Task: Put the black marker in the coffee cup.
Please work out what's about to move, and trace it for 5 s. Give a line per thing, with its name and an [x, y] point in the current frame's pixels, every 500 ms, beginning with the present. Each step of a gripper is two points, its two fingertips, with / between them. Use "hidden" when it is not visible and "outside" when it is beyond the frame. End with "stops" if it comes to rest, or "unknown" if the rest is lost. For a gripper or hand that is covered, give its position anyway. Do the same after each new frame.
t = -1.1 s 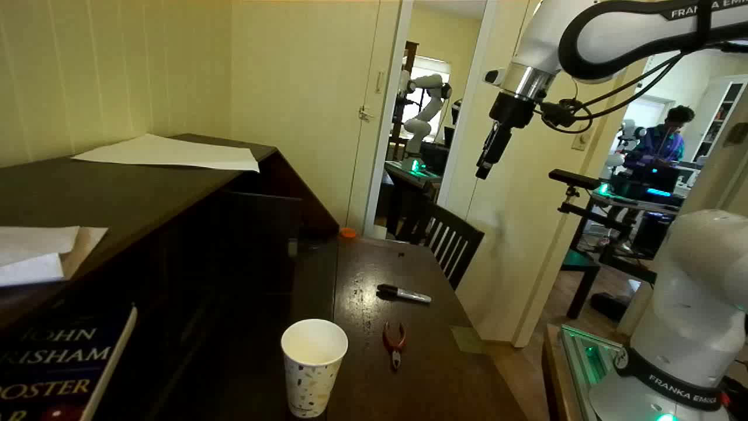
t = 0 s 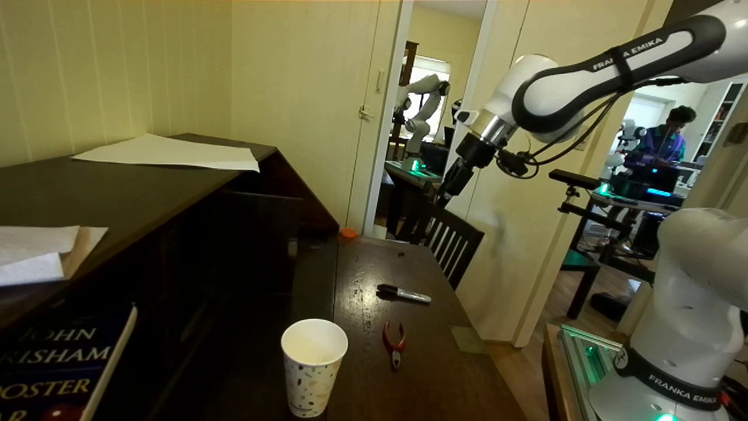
black marker: [404, 294] [404, 294] [404, 294] [404, 294] [404, 294] [404, 294] [404, 293] [404, 293] [395, 282] [362, 254] [300, 220]
gripper: [439, 196]/[439, 206] [421, 235]/[422, 244] [417, 241]/[416, 251] [408, 256]/[405, 266] [406, 268]/[401, 281] [401, 274]/[398, 287] [399, 277]/[396, 289] [392, 285]/[391, 292] [388, 286]/[388, 291] [350, 243]/[350, 248] [277, 209]/[280, 217]

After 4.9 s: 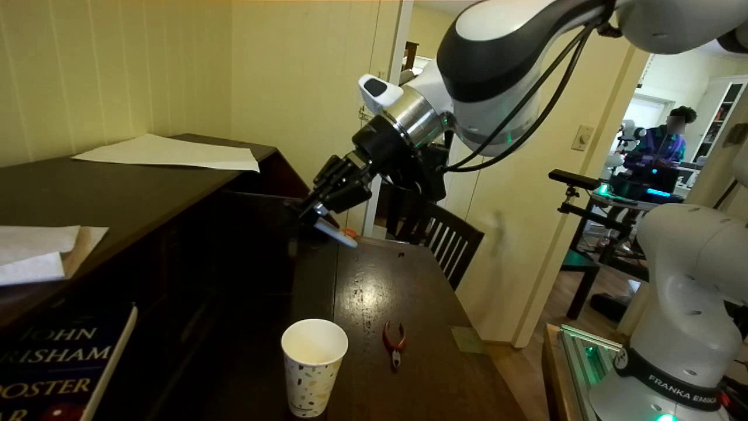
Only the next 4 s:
black marker: [325, 226] [238, 210] [243, 270] [266, 290] [286, 311] [296, 332] [302, 346] [303, 365] [304, 370]
gripper: [301, 215]/[304, 222] [211, 191]/[214, 199] [221, 258]/[224, 265] [244, 278]/[247, 285] [266, 296]/[271, 302] [275, 323]/[281, 330] [283, 337]/[288, 344] [282, 333]/[295, 349] [285, 300]/[305, 331]

